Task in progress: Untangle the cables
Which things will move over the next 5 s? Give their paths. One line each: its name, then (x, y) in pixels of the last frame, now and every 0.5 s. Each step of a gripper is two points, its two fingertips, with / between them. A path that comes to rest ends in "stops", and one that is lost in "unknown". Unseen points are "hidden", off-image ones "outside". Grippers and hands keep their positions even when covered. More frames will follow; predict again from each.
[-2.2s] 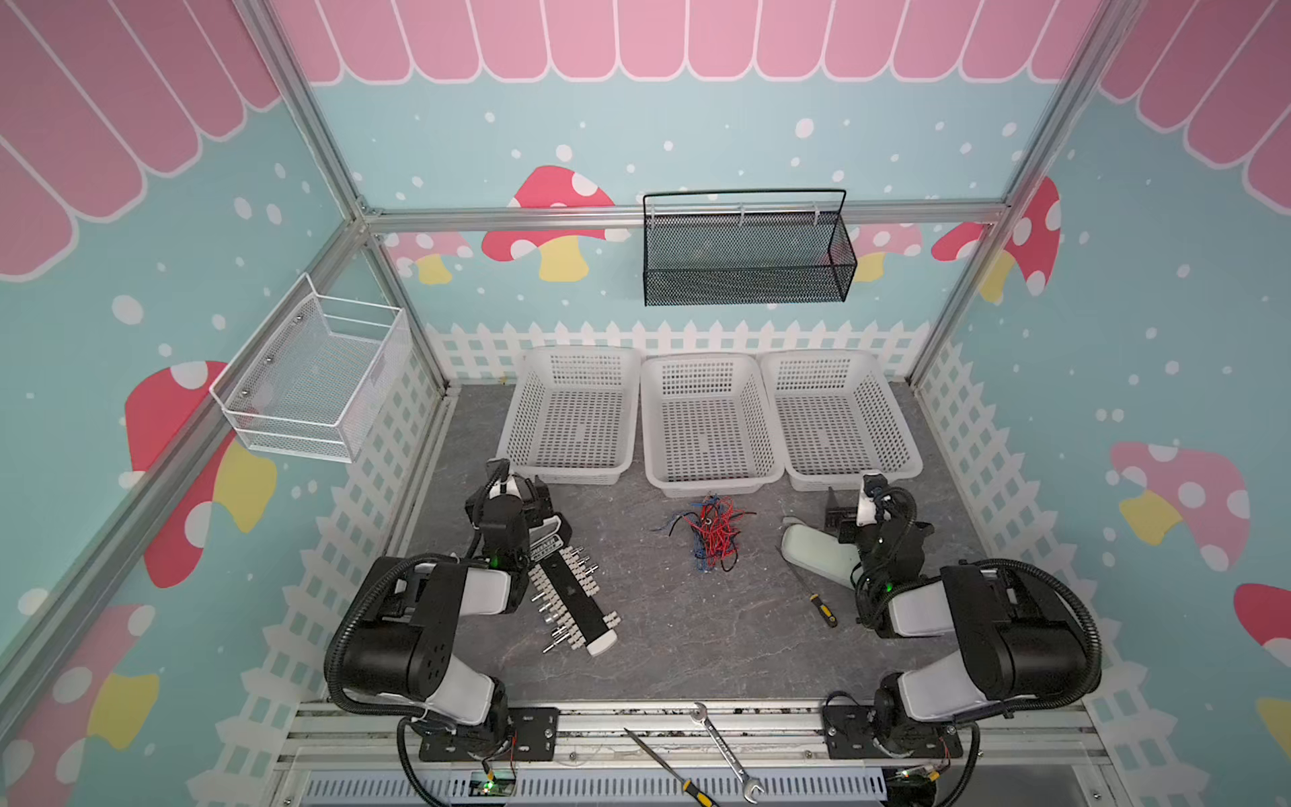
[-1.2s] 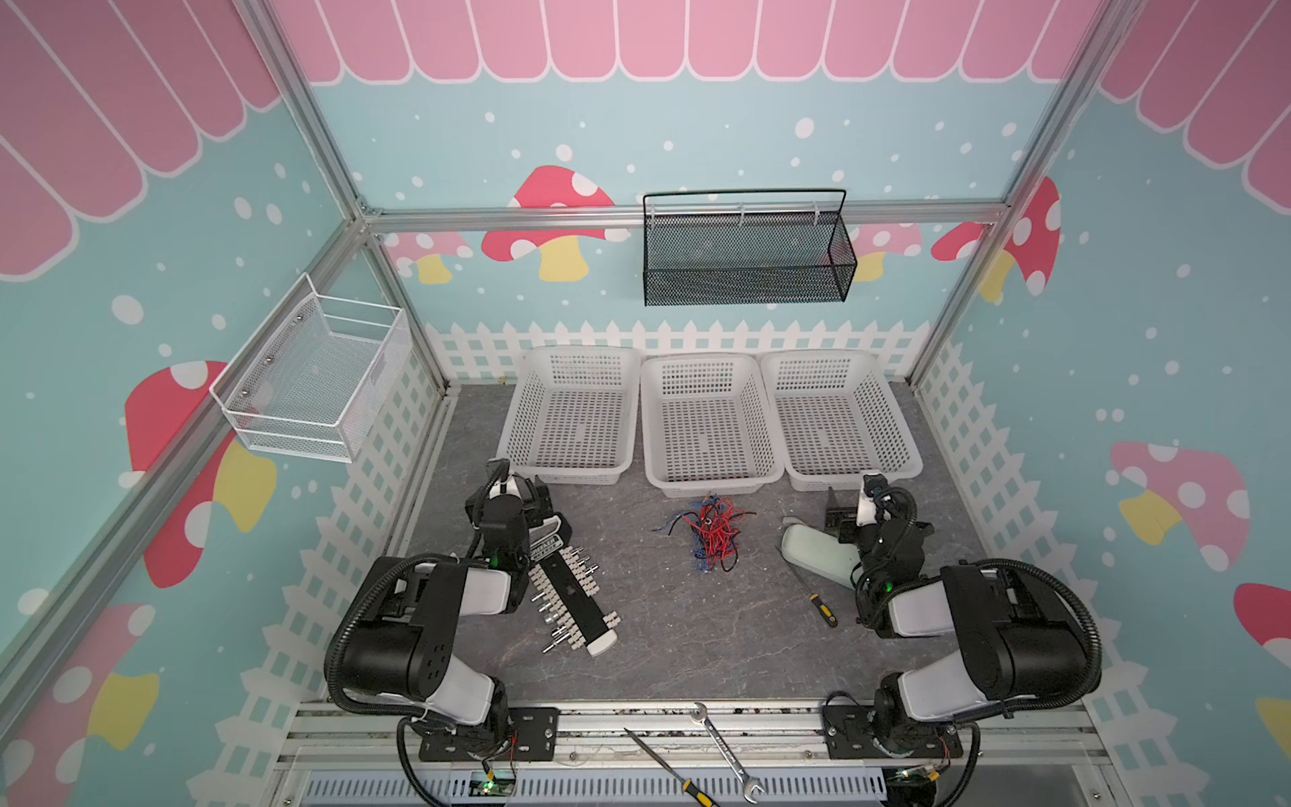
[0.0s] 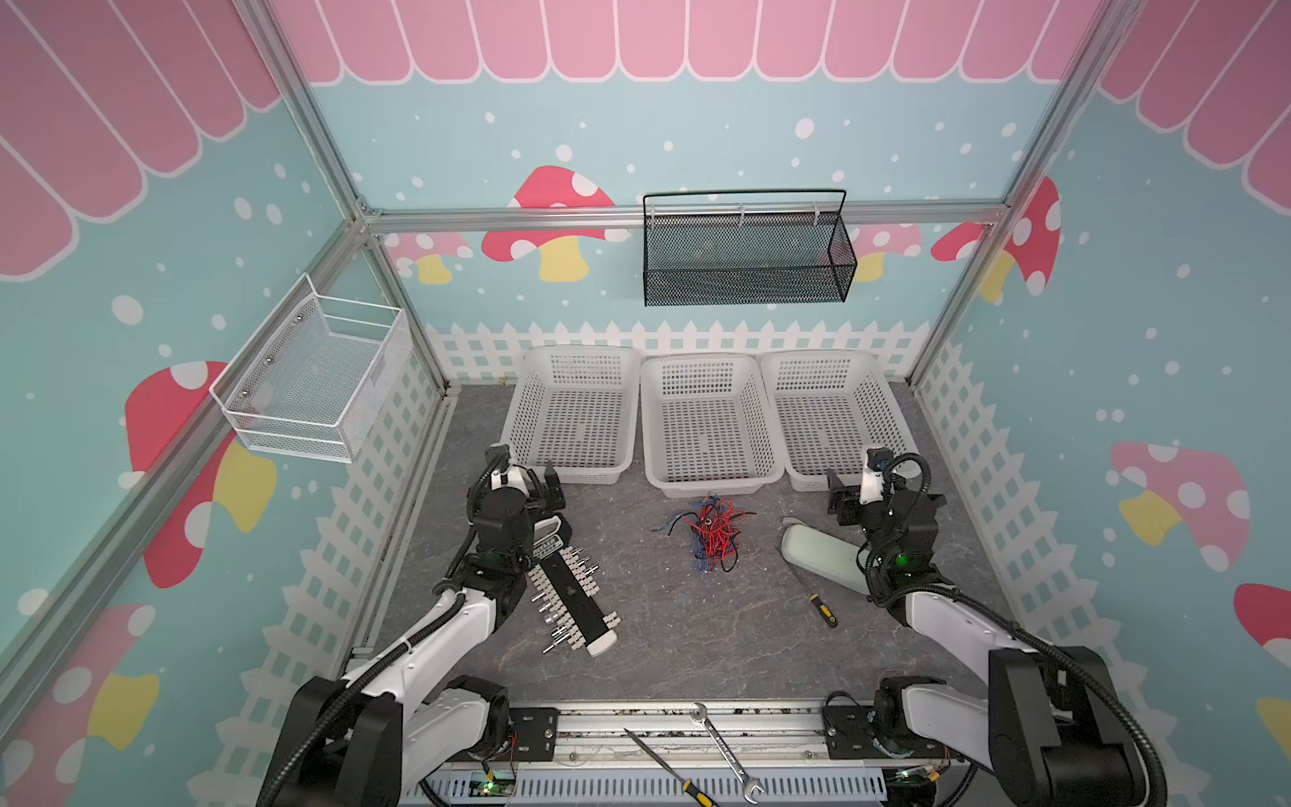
red cable: (714, 533) (714, 533) (714, 533) (712, 531) (706, 526) (698, 518) (691, 510) (681, 510) (675, 526) (684, 532) (700, 516)
blue cable: (700, 545) (700, 545) (700, 545) (701, 546) (697, 544) (689, 538) (681, 533) (667, 537) (657, 552) (665, 564) (677, 562)
blue cable: (702, 523) (702, 523) (702, 523) (703, 524) (700, 521) (693, 516) (687, 511) (675, 512) (668, 529) (677, 543) (691, 537)
black cable: (716, 537) (716, 537) (716, 537) (715, 537) (708, 532) (698, 525) (688, 517) (678, 514) (673, 525) (681, 536) (693, 526)
robot's left gripper: (493, 473)/(548, 463) (581, 496)/(629, 506) (644, 521)/(688, 540) (640, 507)/(687, 524) (628, 500)/(677, 515) (642, 505)/(688, 525) (672, 520)/(677, 522) (659, 521)/(660, 521) (650, 531)/(651, 532) (661, 545)/(662, 546) (677, 528)/(678, 529)
robot's right gripper: (830, 471)/(872, 467) (774, 483)/(807, 472) (726, 527)/(753, 511) (706, 540)/(731, 518) (701, 510)/(702, 509) (688, 487)/(689, 486) (680, 492)/(681, 491) (719, 470)/(720, 469) (750, 479)/(751, 478) (714, 525)/(736, 499) (725, 552)/(742, 536)

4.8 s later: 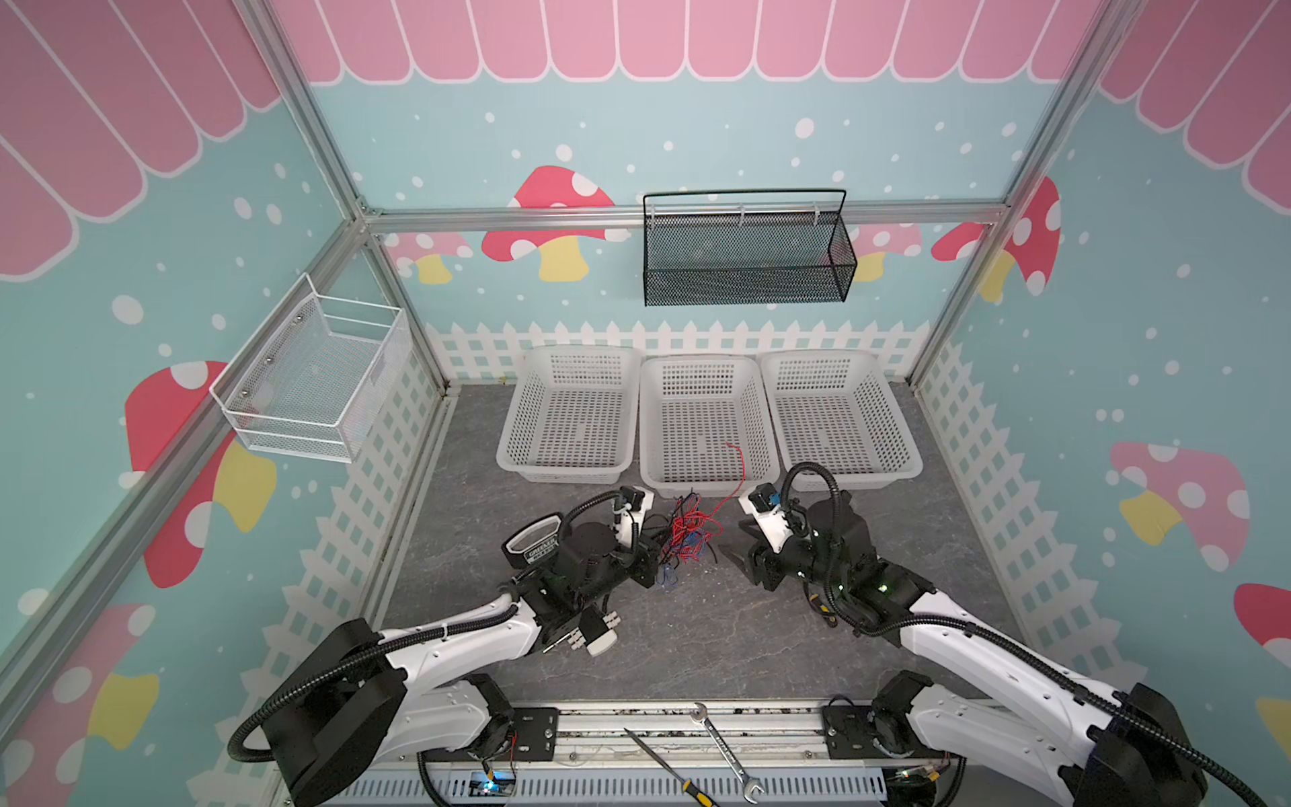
red cable: (694, 516) (708, 514) (702, 506) (702, 495) (763, 491) (813, 508) (742, 500) (714, 494) (718, 492) (715, 498) (706, 512)
blue cable: (674, 561) (682, 563) (682, 549) (668, 534) (724, 514) hidden (746, 549) (720, 545) (728, 536) (719, 544) (694, 565)
blue cable: (686, 537) (698, 537) (694, 525) (688, 504) (751, 502) (815, 514) (754, 523) (720, 518) (723, 508) (717, 514) (704, 535)
black cable: (690, 529) (698, 523) (694, 508) (690, 495) (737, 499) (815, 504) (748, 514) (704, 506) (710, 504) (708, 515) (700, 539)
pale green case: hidden (827, 557) (827, 557) (827, 557) (832, 559) (869, 577) stops
robot's left gripper: (668, 530)/(669, 531) (682, 528)/(683, 528) (676, 515)/(678, 516) (643, 510)/(645, 511) (612, 514)/(614, 514) (618, 521)/(619, 522) (625, 514)/(651, 529) (666, 496)/(706, 529) (692, 480)/(718, 498) (703, 486)/(705, 487) (684, 497)/(685, 498)
robot's right gripper: (720, 546)/(739, 526) (725, 533)/(742, 520) (736, 494)/(737, 494) (785, 468)/(787, 467) (874, 456)/(876, 456) (814, 450)/(816, 449) (776, 435)/(778, 434) (744, 436)/(745, 435) (737, 438)/(738, 437) (743, 428)/(744, 427) (782, 427)/(784, 426)

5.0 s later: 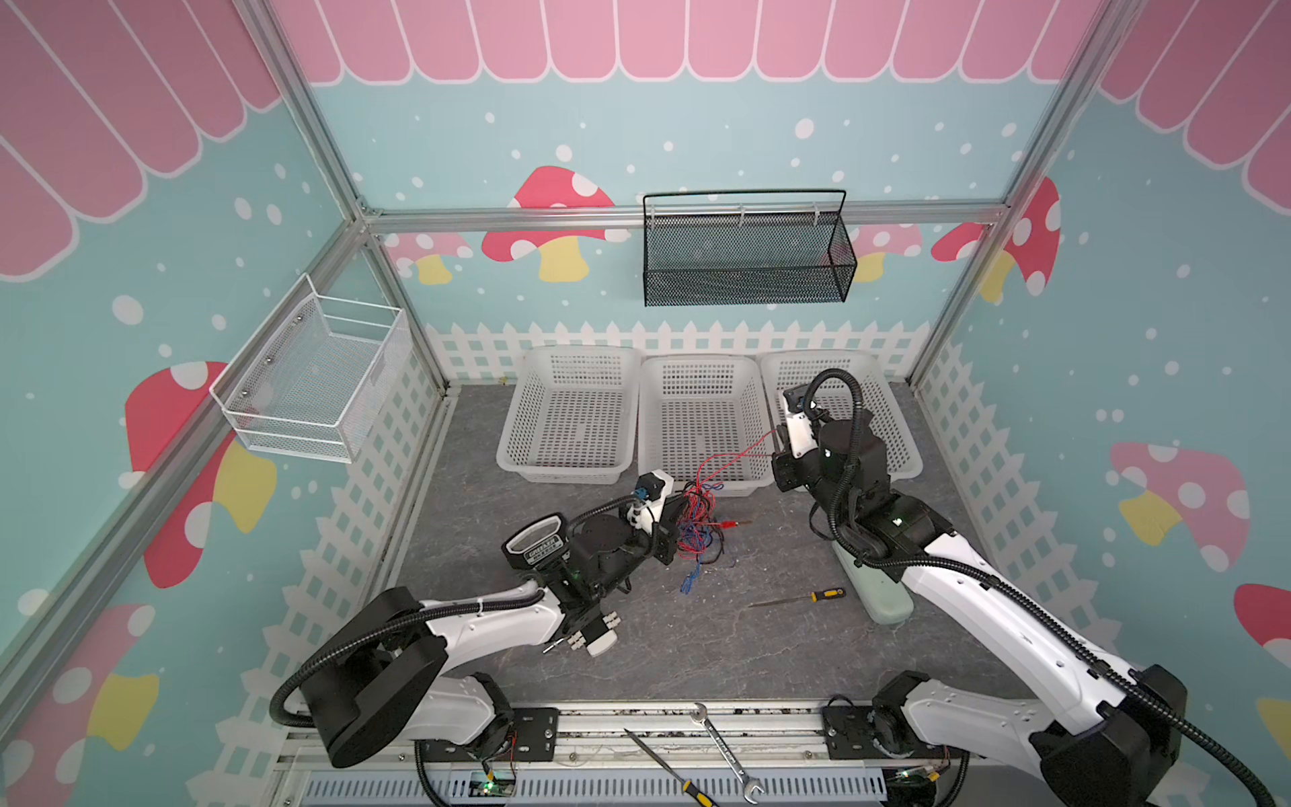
red cable: (706, 512) (692, 515) (682, 508) (677, 485) (672, 463) (671, 460) (667, 460) (655, 461) (605, 472) (545, 466) (592, 474)
blue cable: (694, 565) (675, 572) (667, 570) (675, 553) (683, 536) (686, 531) (688, 532) (689, 529) (698, 529) (739, 512) (753, 455)
blue cable: (704, 535) (689, 543) (678, 540) (674, 520) (669, 499) (669, 494) (665, 492) (653, 492) (606, 487) hidden (609, 521)
black cable: (700, 539) (694, 548) (686, 544) (678, 522) (669, 499) (667, 494) (665, 495) (659, 497) (636, 501) (576, 528) (610, 549)
robot's left gripper: (684, 497)/(685, 498) (672, 516)/(673, 517) (675, 510)/(676, 511) (682, 504)/(683, 505) (663, 466)/(664, 467) (663, 472)/(664, 472) (660, 469)/(662, 469) (646, 472)/(648, 472) (576, 474)/(578, 474) (548, 483)/(550, 482) (581, 488)/(582, 488)
robot's right gripper: (782, 427)/(784, 426) (738, 474)/(752, 464) (711, 513)/(728, 494) (702, 515)/(720, 497) (713, 535)/(736, 514) (700, 546)/(722, 528) (693, 551)/(700, 544) (698, 541)/(699, 540) (721, 550)/(722, 549) (747, 539)/(748, 538) (761, 501)/(763, 501)

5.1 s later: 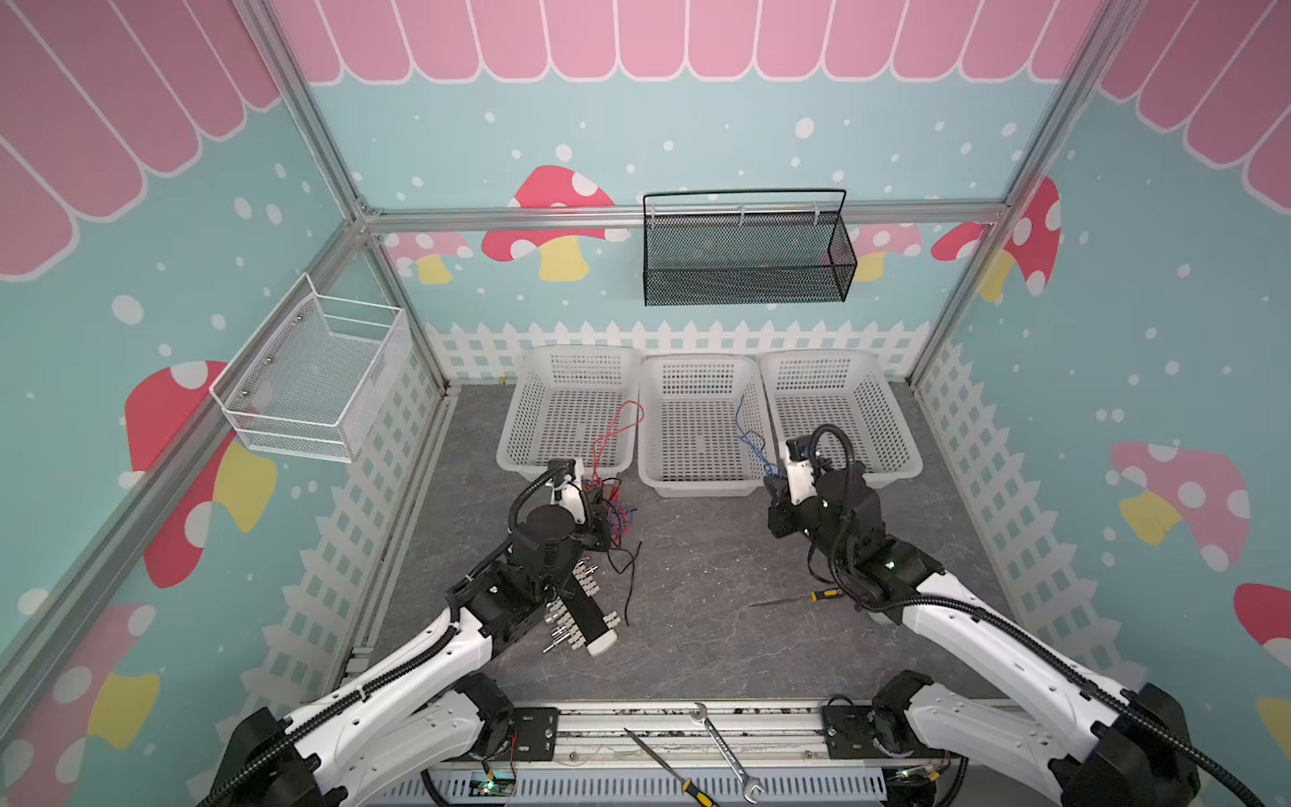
red cable: (607, 476) (668, 499) (680, 502) (680, 502) (679, 498) (678, 495) (676, 491) (675, 498) (679, 514) stops
blue cable: (754, 442) (813, 421) (815, 429) (805, 441) stops
blue cable: (609, 521) (660, 524) (676, 529) (676, 528) (676, 526) (676, 523) (673, 519) (688, 515) (714, 518) stops
black cable: (621, 553) (653, 553) (664, 551) (663, 551) (662, 552) (660, 553) (658, 553) (669, 551) (695, 554) (712, 557) (709, 558)
robot's left gripper: (598, 490)/(600, 490) (655, 499)/(656, 499) (667, 502)/(668, 503) (665, 500)/(666, 501) (663, 499)/(664, 500) (663, 494)/(664, 495) (663, 492)/(664, 492) (647, 492)/(648, 492) (626, 508)/(628, 508) (634, 521)/(653, 530) (653, 526)/(676, 545)
robot's right gripper: (767, 479)/(769, 478) (819, 453)/(821, 453) (816, 462)/(821, 462) (807, 447)/(831, 446) (756, 481)/(772, 471) (702, 528)/(712, 515) (688, 522)/(689, 521) (713, 512)/(714, 511) (740, 518)/(741, 517) (739, 524)/(740, 524) (725, 513)/(726, 512)

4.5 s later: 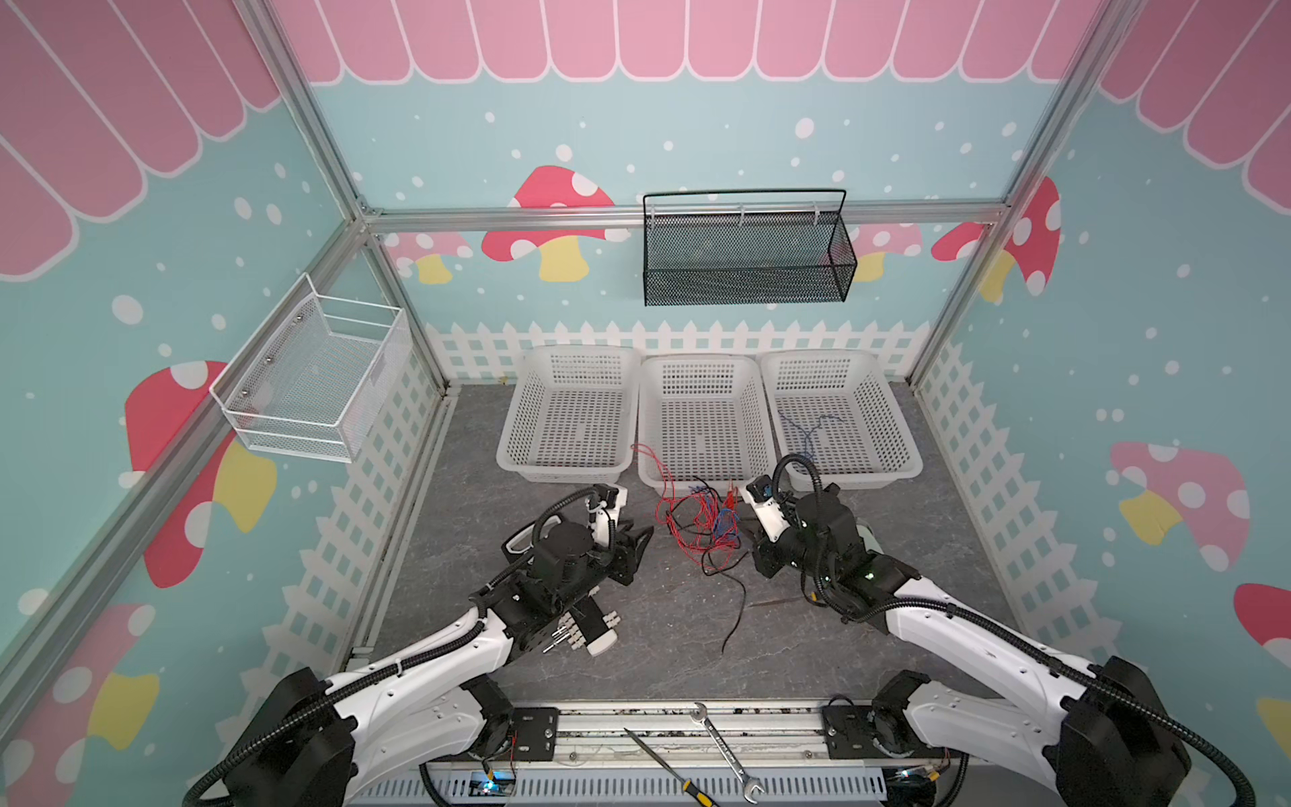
blue cable: (718, 516) (712, 512) (707, 508) (710, 509) (720, 513) (729, 516) (732, 515) (727, 501) (721, 506) (723, 500) (724, 489)
black cable: (712, 557) (709, 558) (706, 558) (703, 558) (700, 558) (694, 558) (675, 564) (674, 561) (678, 576) (684, 578) (690, 569)
robot's left gripper: (634, 522)/(652, 529) (651, 524)/(674, 543) (677, 536)/(698, 556) (686, 540)/(689, 543) (682, 536)/(683, 537) (640, 540)/(641, 540) (622, 534)/(623, 535) (638, 519)/(646, 523) (628, 505)/(675, 533) (640, 507)/(684, 540) (659, 506)/(698, 543)
robot's right gripper: (739, 524)/(740, 523) (727, 515)/(728, 514) (715, 513)/(715, 512) (709, 519)/(710, 518) (726, 510)/(727, 510) (759, 511)/(760, 511) (763, 510)/(765, 509) (744, 496)/(746, 495) (740, 499)/(740, 499) (746, 493)/(747, 492) (734, 489)/(735, 489)

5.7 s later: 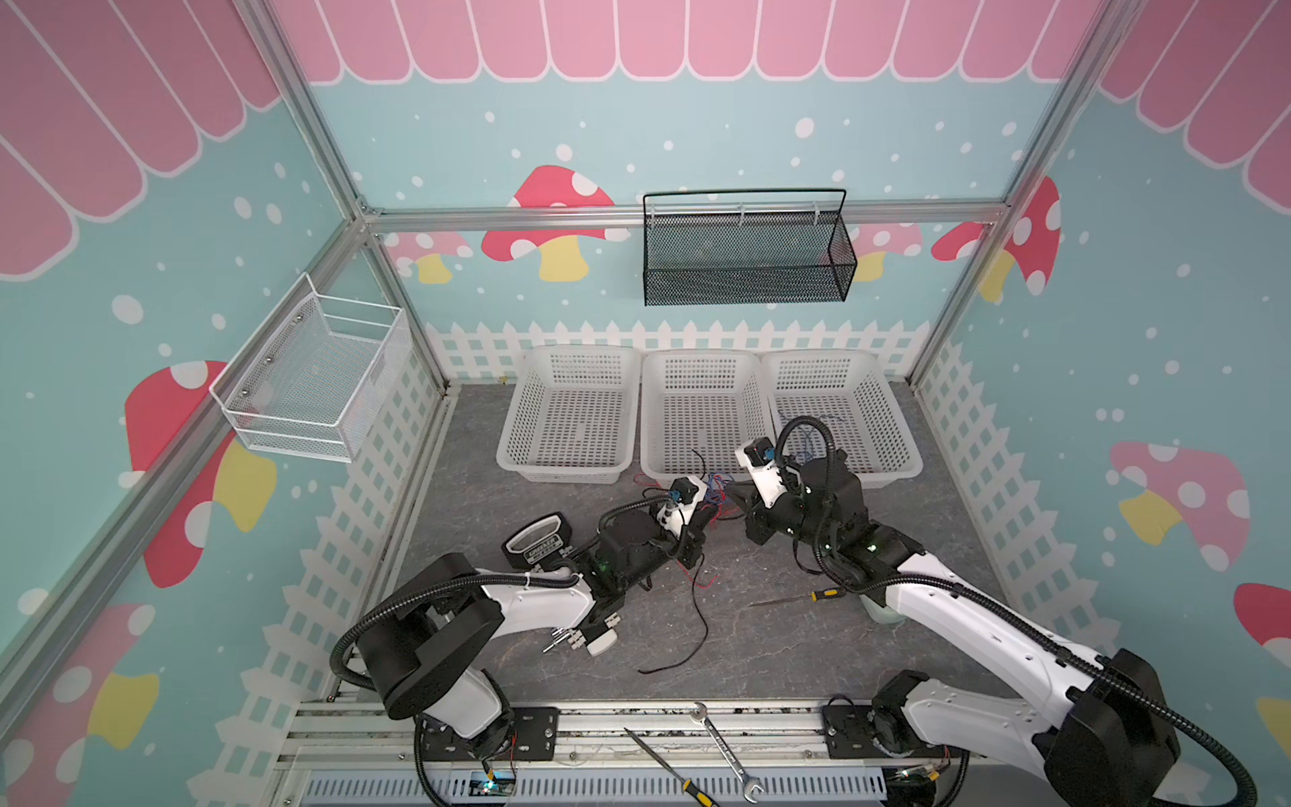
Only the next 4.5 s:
red cable: (696, 510) (685, 514) (676, 521) (677, 524) (679, 526) (682, 534) stops
blue cable: (714, 486) (695, 496) (686, 508) (686, 508) (686, 507) (691, 514) (700, 519) (700, 509) stops
black cable: (690, 569) (670, 583) (650, 597) stops
robot's left gripper: (713, 506)/(715, 508) (685, 511)/(687, 512) (691, 521)/(693, 522) (694, 522)/(695, 523) (681, 511)/(704, 528) (667, 494)/(693, 509) (691, 498)/(697, 502) (693, 499)/(694, 500) stops
robot's right gripper: (726, 489)/(727, 488) (751, 486)/(752, 485) (703, 500)/(711, 492) (695, 494)/(696, 493) (697, 493)/(698, 492) (702, 506)/(703, 505) stops

